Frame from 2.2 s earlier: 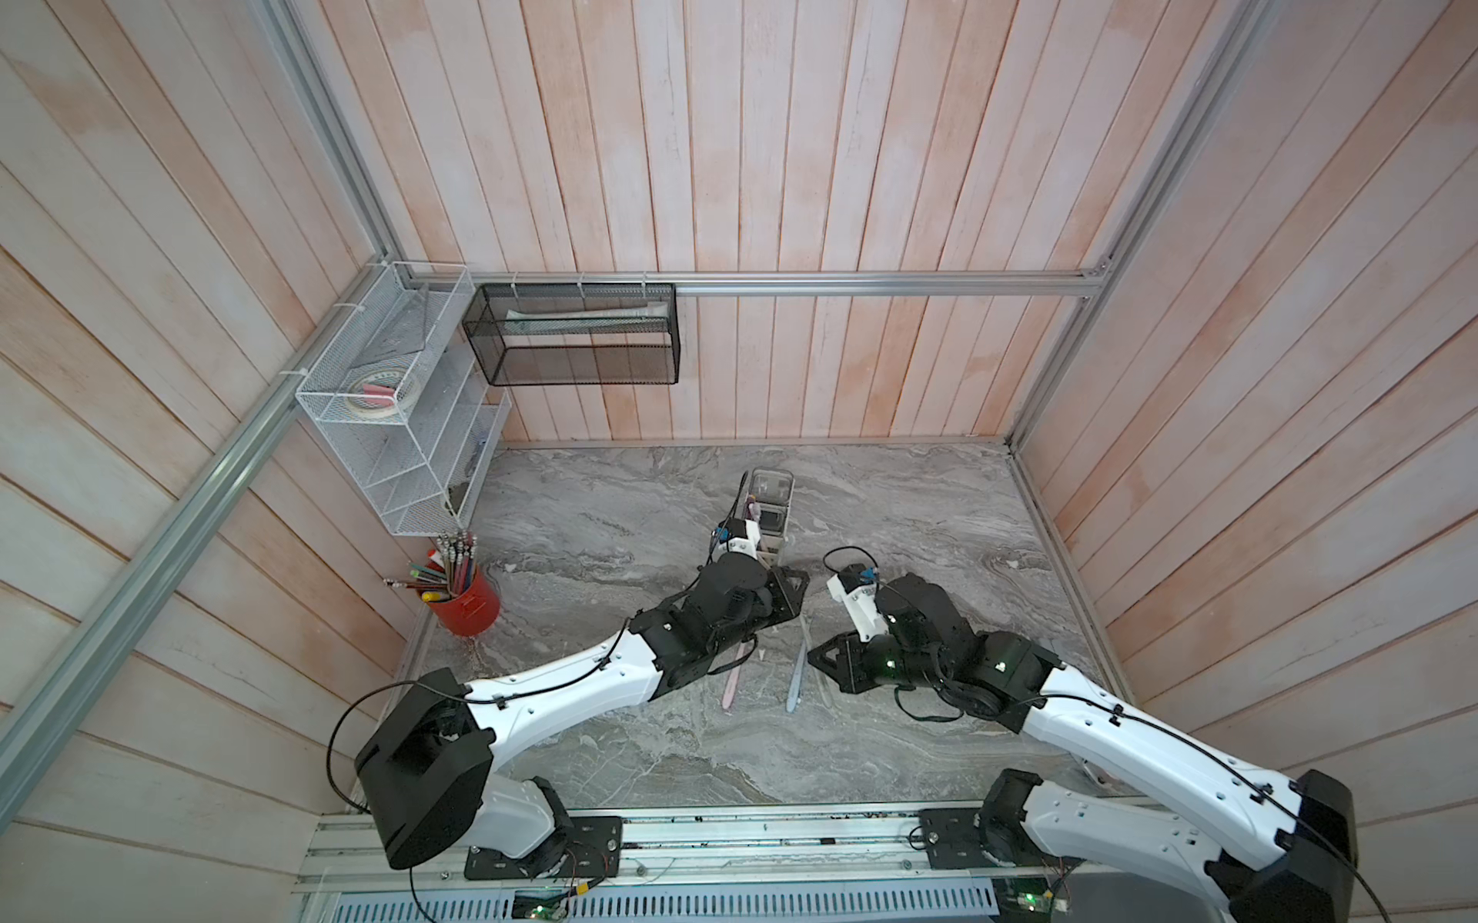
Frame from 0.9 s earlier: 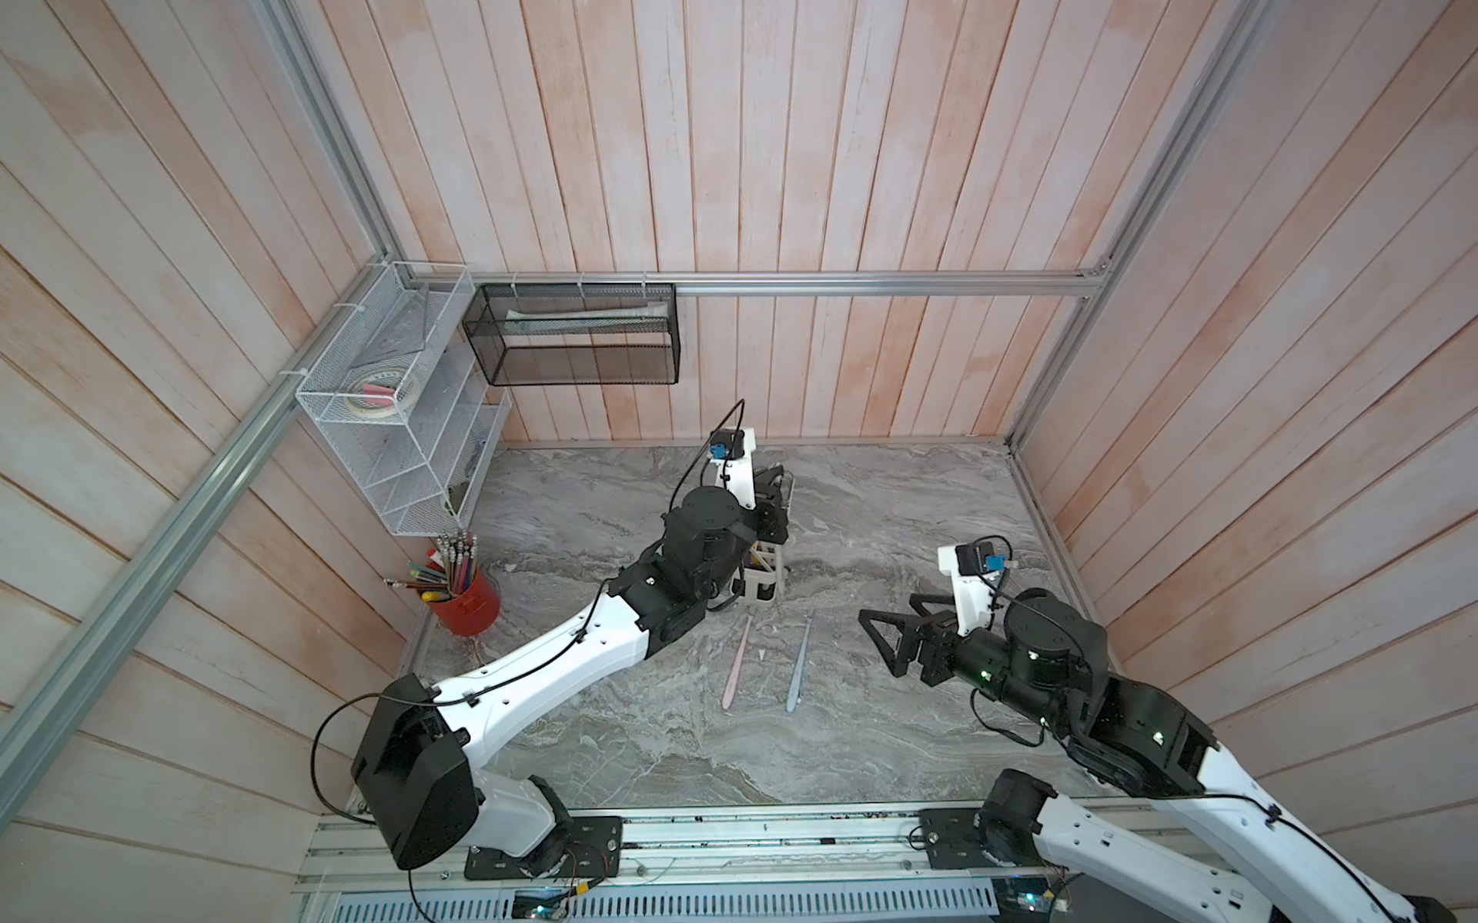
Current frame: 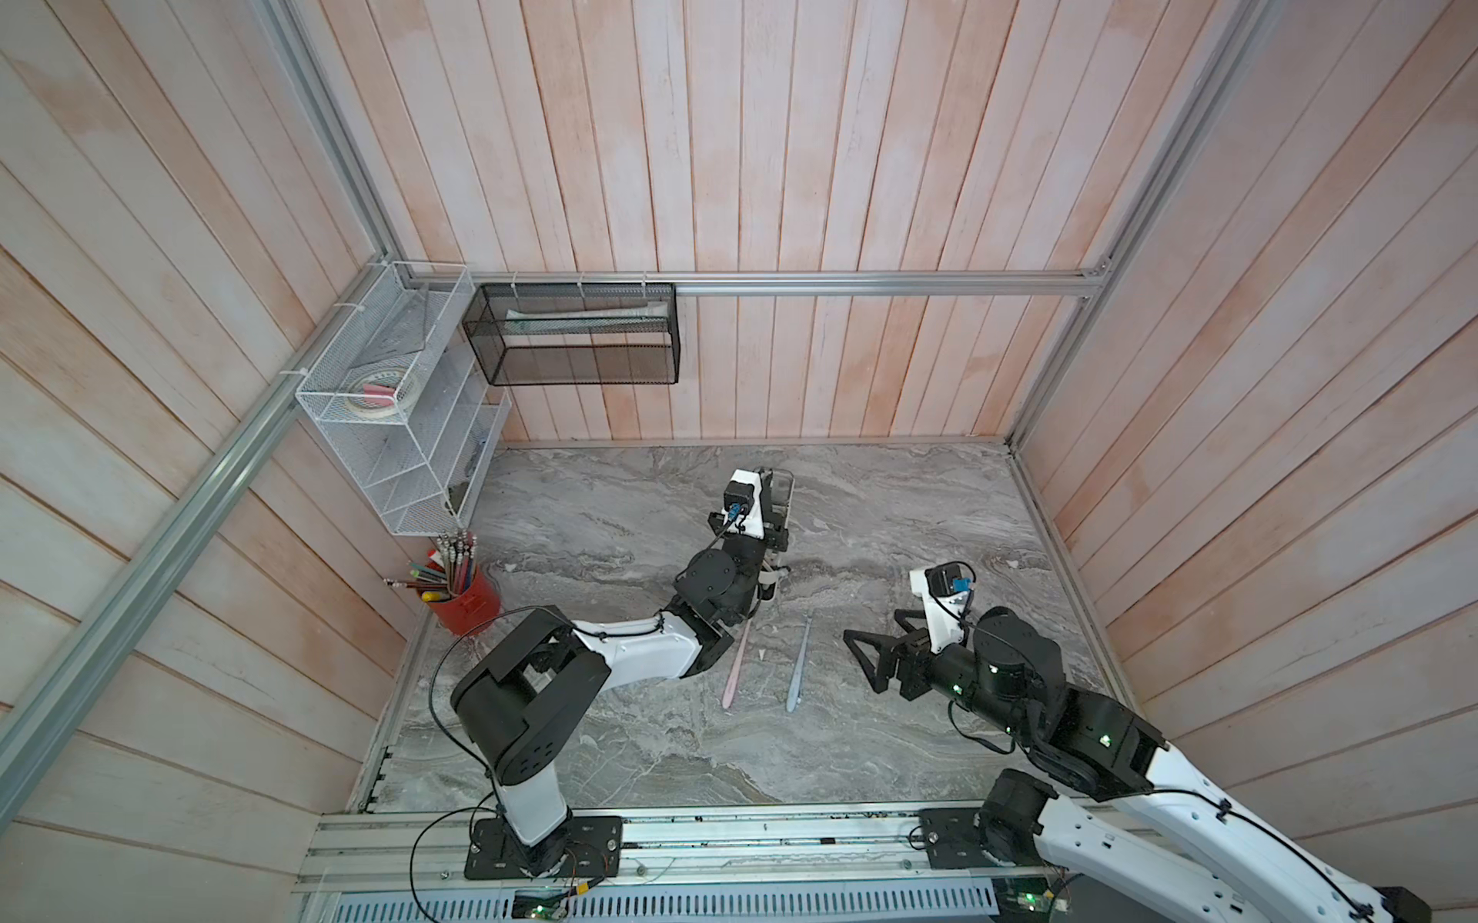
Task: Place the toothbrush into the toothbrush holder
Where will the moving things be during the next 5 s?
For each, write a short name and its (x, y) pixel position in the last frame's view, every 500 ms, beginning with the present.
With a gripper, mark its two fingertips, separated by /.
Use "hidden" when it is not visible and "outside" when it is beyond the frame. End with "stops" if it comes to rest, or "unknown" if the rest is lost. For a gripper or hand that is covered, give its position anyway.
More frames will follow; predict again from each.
robot's left gripper: (765, 470)/(769, 471) (766, 474)/(771, 475) (765, 461)/(769, 462) (768, 472)/(772, 472) (762, 472)/(775, 473) (759, 472)/(781, 475) (748, 413)/(796, 419) (701, 432)/(765, 441) (647, 518)/(706, 517) (643, 560)/(699, 556) (641, 561)/(697, 557)
robot's right gripper: (846, 634)/(893, 615) (836, 639)/(882, 618) (832, 639)/(878, 617) (832, 642)/(876, 621) (831, 645)/(875, 623) (831, 646)/(874, 624) (831, 629)/(881, 621) (816, 636)/(863, 635) (801, 629)/(830, 628) (799, 628)/(820, 628) (803, 627)/(814, 628)

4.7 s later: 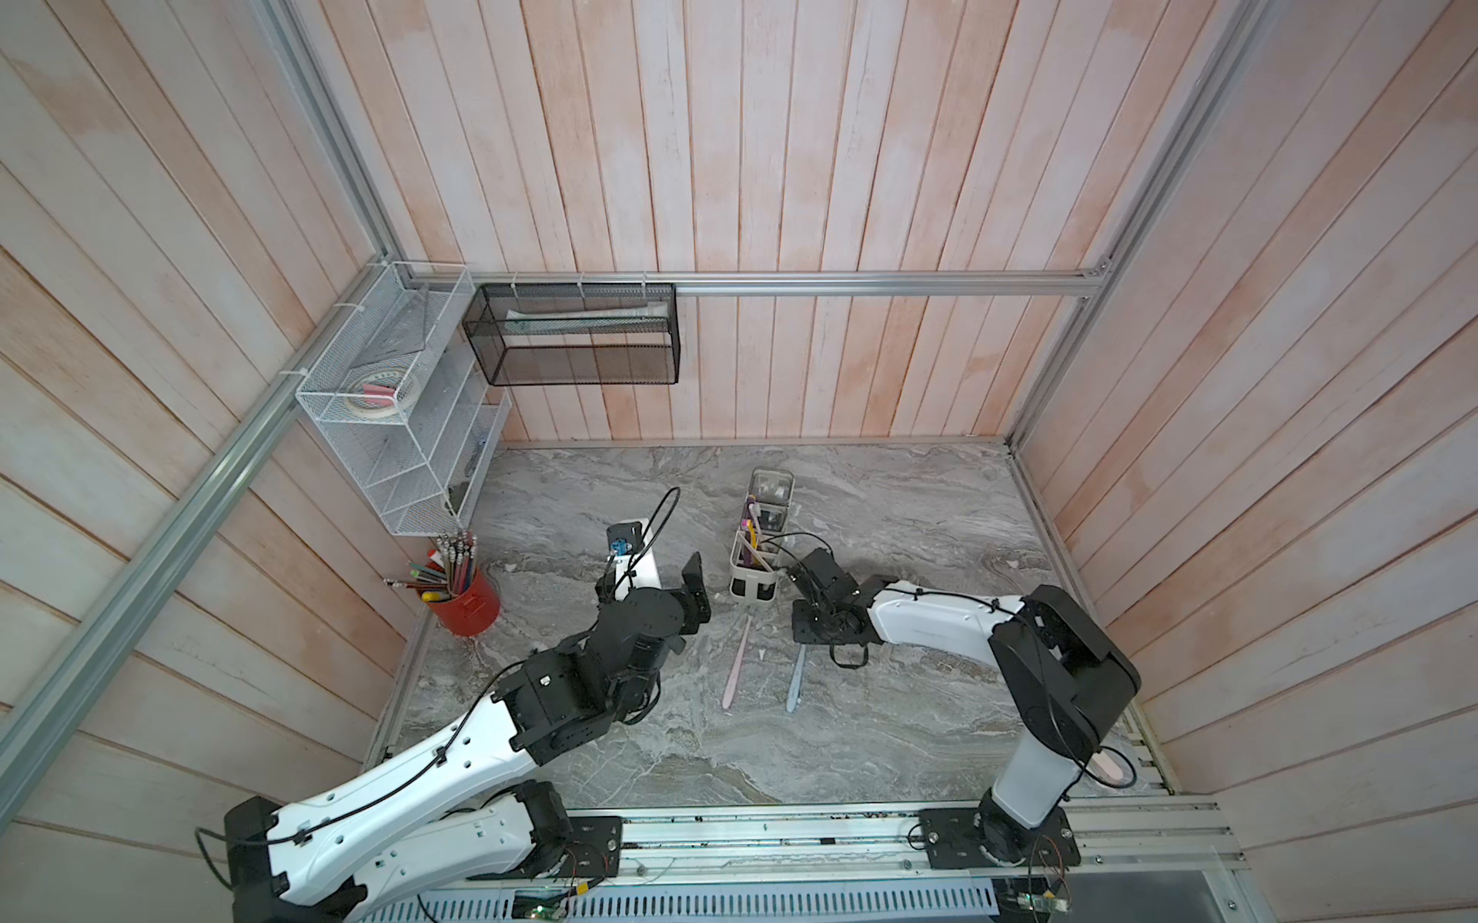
robot's left gripper: (642, 561)/(698, 557) (640, 561)/(697, 557) (640, 562)/(697, 557) (661, 570)/(715, 564) (711, 587)/(760, 579) (746, 592)/(782, 581) (766, 596)/(790, 586) (770, 598)/(786, 591) stops
robot's right gripper: (800, 627)/(817, 627) (803, 627)/(812, 628) (804, 626)/(808, 626) (802, 613)/(805, 613) (788, 611)/(791, 610) (772, 625)/(775, 624) stops

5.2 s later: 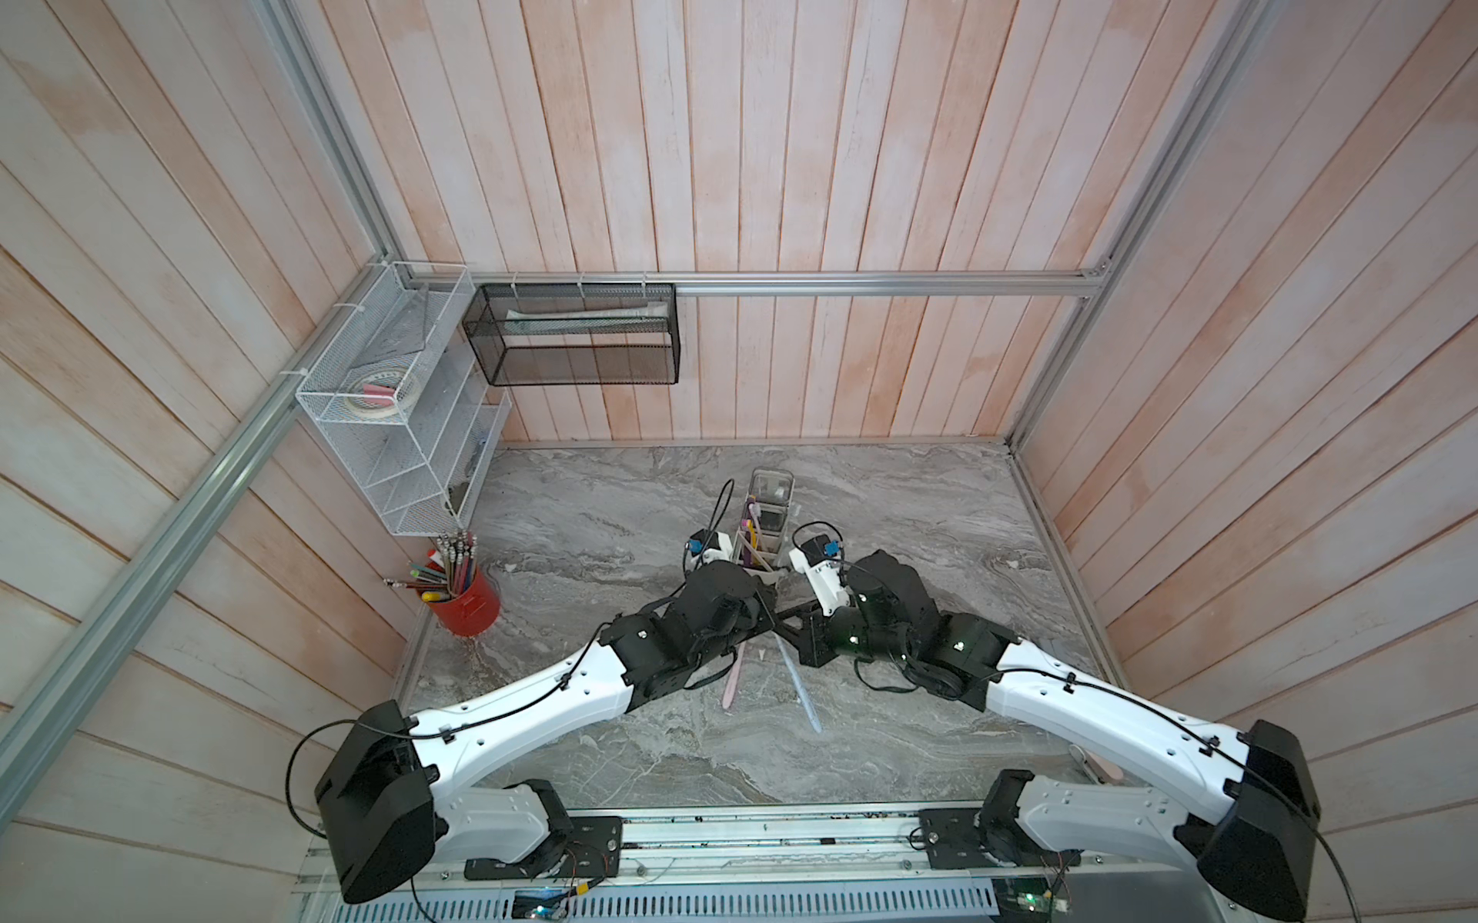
light blue toothbrush: (799, 681) (787, 667) (769, 591) hidden hidden hidden hidden hidden hidden hidden hidden
robot's left gripper: (772, 594)/(776, 593) (764, 589)/(767, 588) (751, 508)/(755, 508) (764, 464)/(768, 465) (767, 446)/(771, 447) (779, 457)/(783, 458) (783, 462)/(786, 463) (785, 464)/(789, 465) (788, 476)/(791, 477) (787, 488)/(793, 490) (781, 493)/(796, 497)
robot's right gripper: (769, 623)/(772, 622) (768, 628)/(789, 616) (823, 608)/(867, 581) (824, 626)/(868, 597) (828, 628)/(869, 595) (832, 630)/(871, 595) (830, 638)/(867, 601) (827, 642)/(863, 603) stops

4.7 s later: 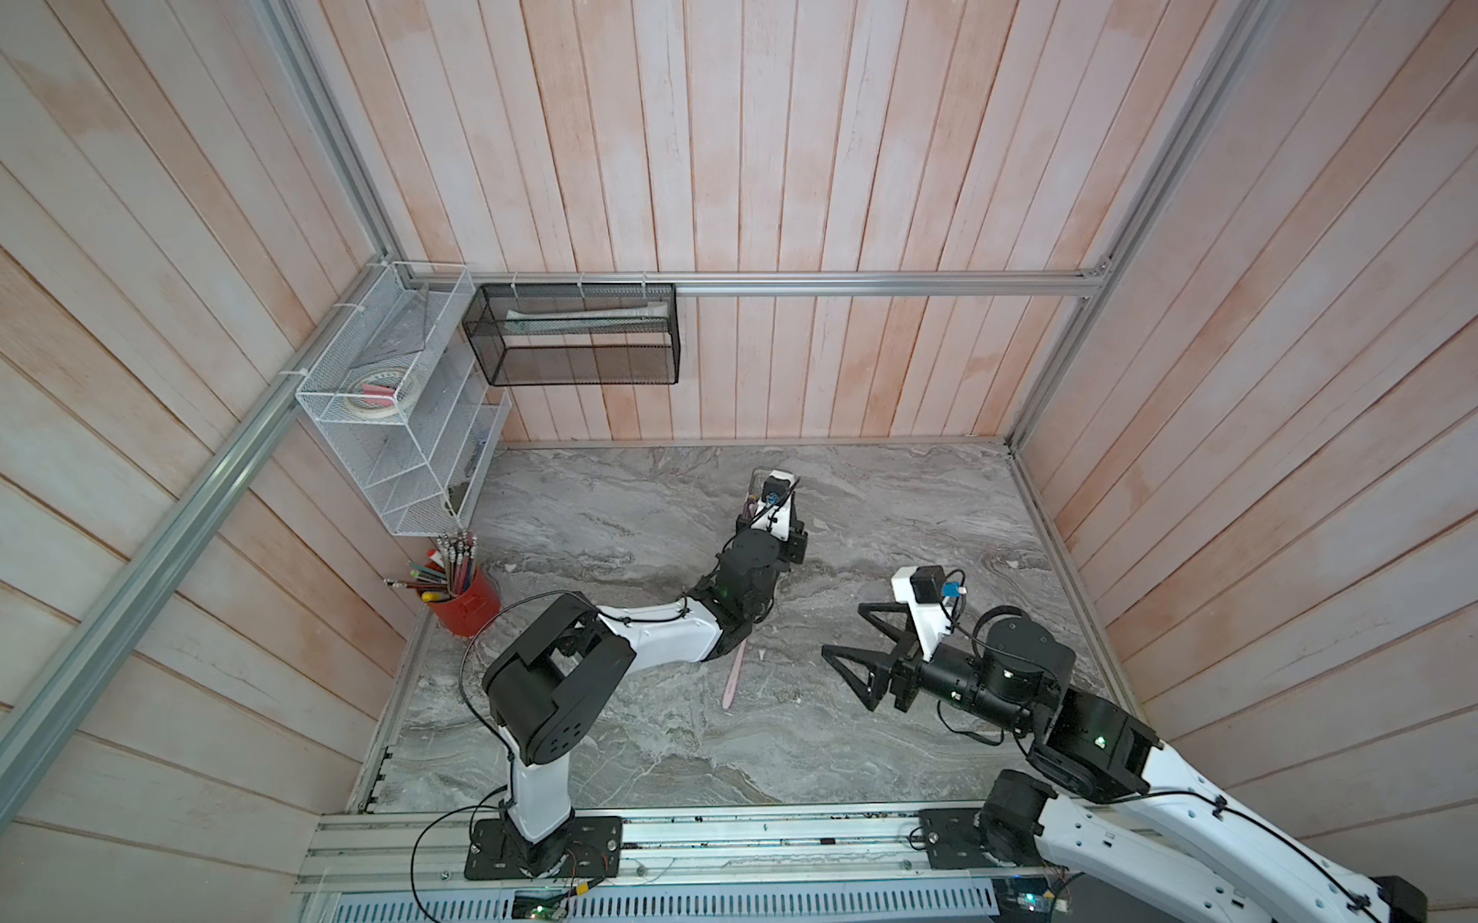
robot's left gripper: (785, 492)/(793, 494) (779, 492)/(798, 497) (777, 454)/(822, 467) (712, 421)/(771, 427) (626, 529)/(683, 521) (605, 568)/(661, 558) stops
robot's right gripper: (823, 649)/(857, 609) (821, 651)/(855, 611) (821, 647)/(856, 610) (792, 639)/(840, 623) (733, 670)/(770, 660) (726, 684)/(756, 678) (726, 703)/(752, 697) (718, 696)/(752, 690) (677, 670)/(713, 664) (697, 684)/(731, 677) (730, 696)/(765, 687)

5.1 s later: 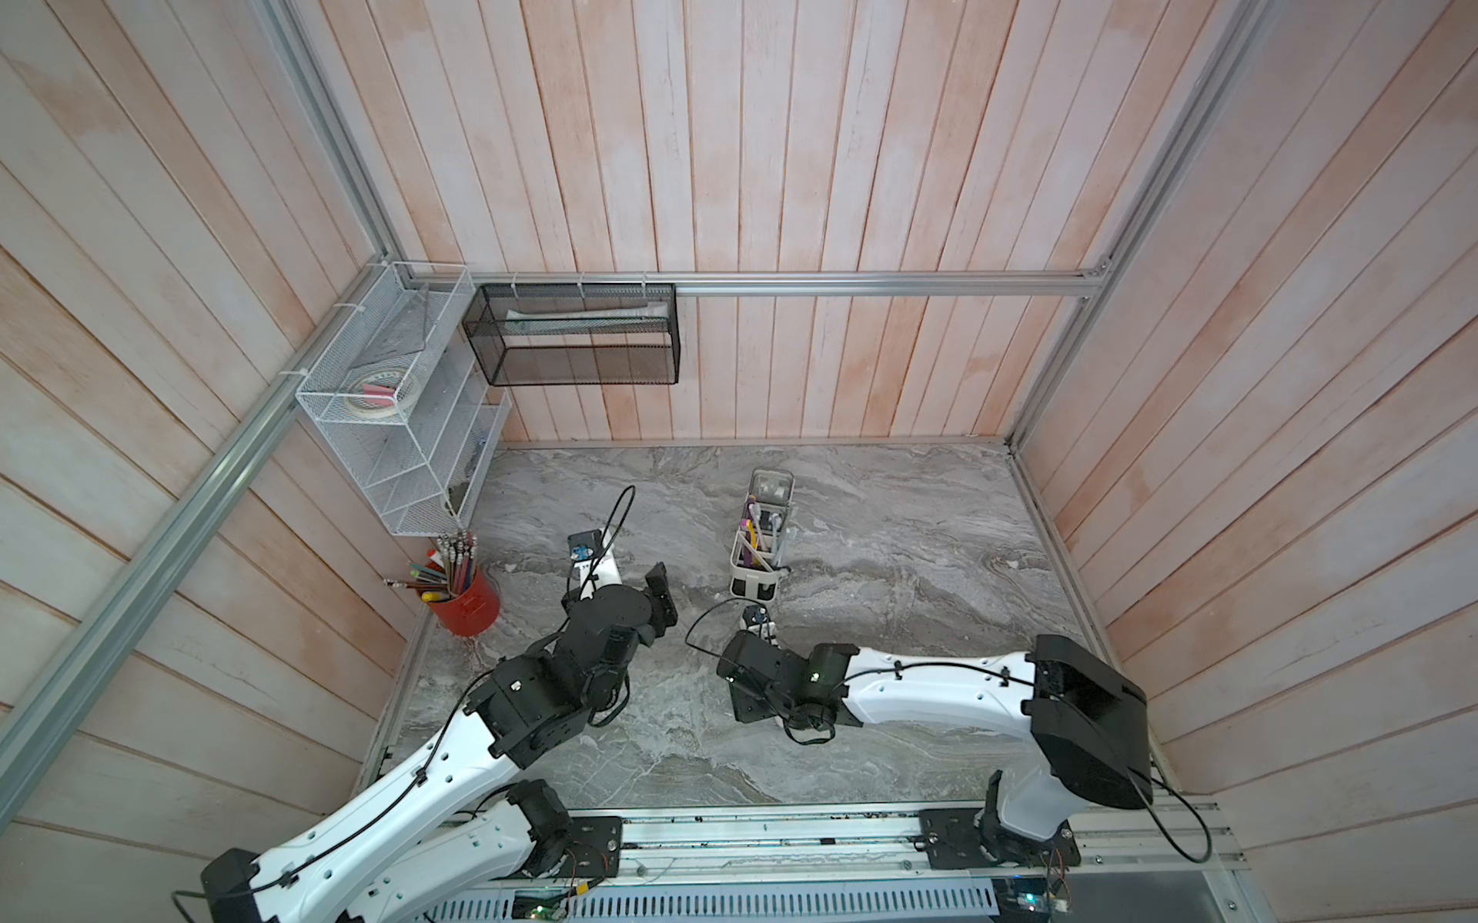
pink toothbrush: hidden hidden hidden hidden hidden (732, 671) (727, 669) (724, 669) (723, 665) (724, 646) (732, 609)
robot's left gripper: (608, 578)/(663, 568) (611, 582)/(665, 572) (611, 586)/(665, 574) (617, 590)/(669, 578) (656, 610)/(702, 592) (683, 631)/(716, 609) (699, 622)/(714, 608) (705, 623)/(710, 618) (706, 620)/(708, 618) (704, 605)/(706, 604) (717, 542)/(720, 542)
robot's right gripper: (733, 690)/(768, 682) (761, 706)/(790, 696) (764, 714)/(784, 706) (776, 712)/(784, 709) (754, 714)/(762, 709) (744, 704)/(752, 699) (739, 702)/(747, 698) (736, 700)/(744, 696) (734, 701)/(742, 696) (733, 697)/(759, 682) (800, 654)/(849, 635)

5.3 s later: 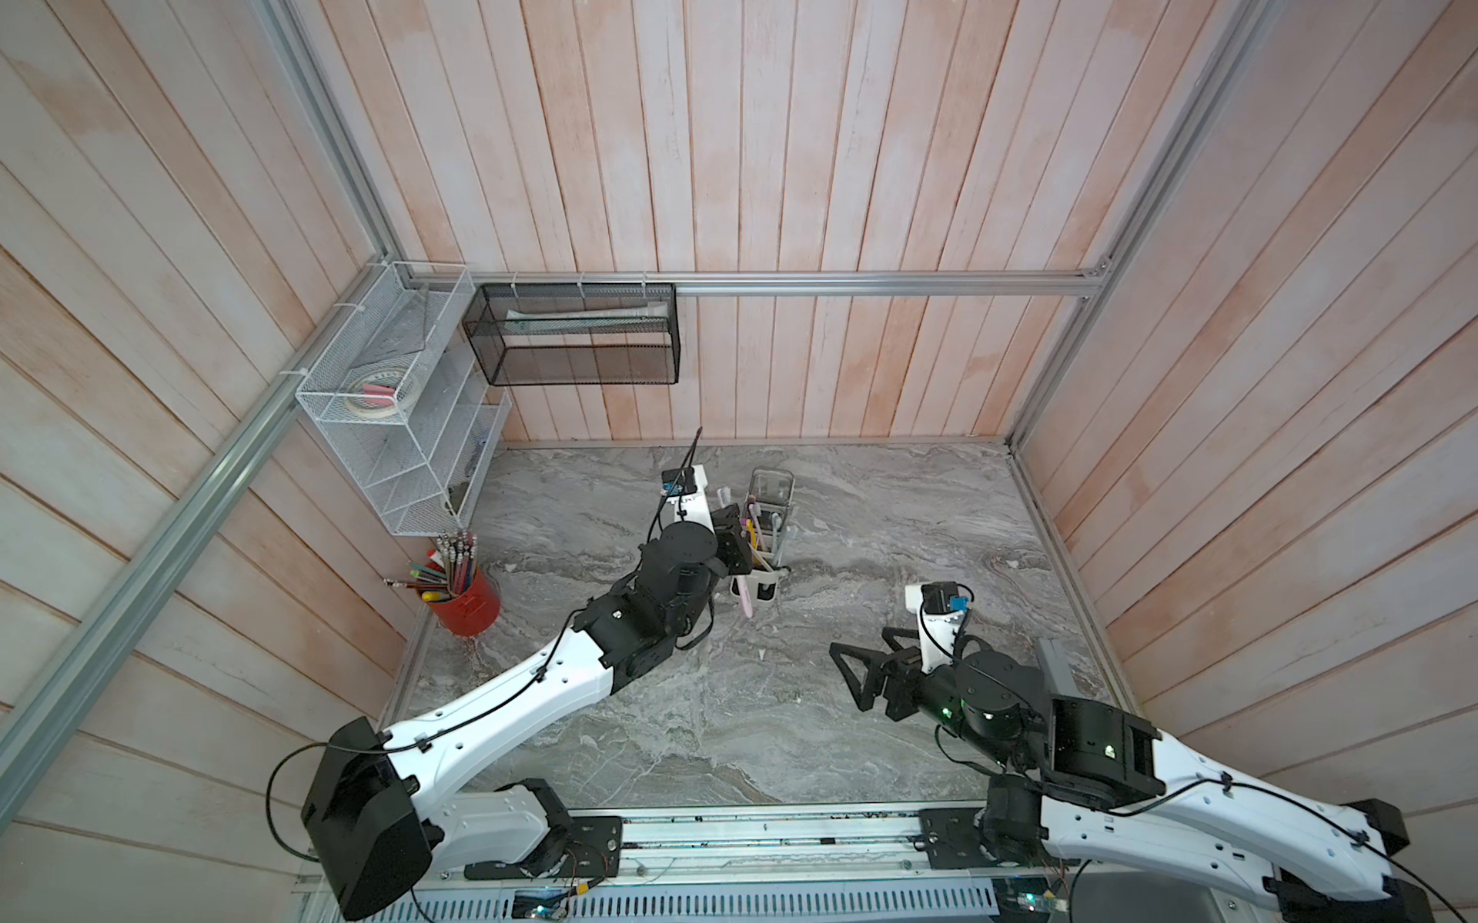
pink toothbrush: (741, 570) hidden hidden hidden hidden hidden hidden hidden (753, 540) stops
robot's left gripper: (734, 508)/(737, 508) (755, 477)/(758, 478) (759, 484)/(762, 484) (758, 496)/(761, 496) (759, 500)/(762, 500) (757, 502)/(765, 503) (750, 503)/(774, 507) (734, 463)/(786, 469) (640, 468)/(711, 461) (531, 564)/(594, 543) (511, 584)/(570, 559)
robot's right gripper: (832, 647)/(882, 632) (839, 656)/(889, 639) (838, 647)/(888, 630) (832, 649)/(879, 631) (829, 652)/(876, 633) (828, 652)/(874, 633) (828, 652)/(874, 633) (834, 644)/(881, 627) (931, 542)/(992, 558) (984, 562)/(1049, 585) (968, 563)/(1028, 581)

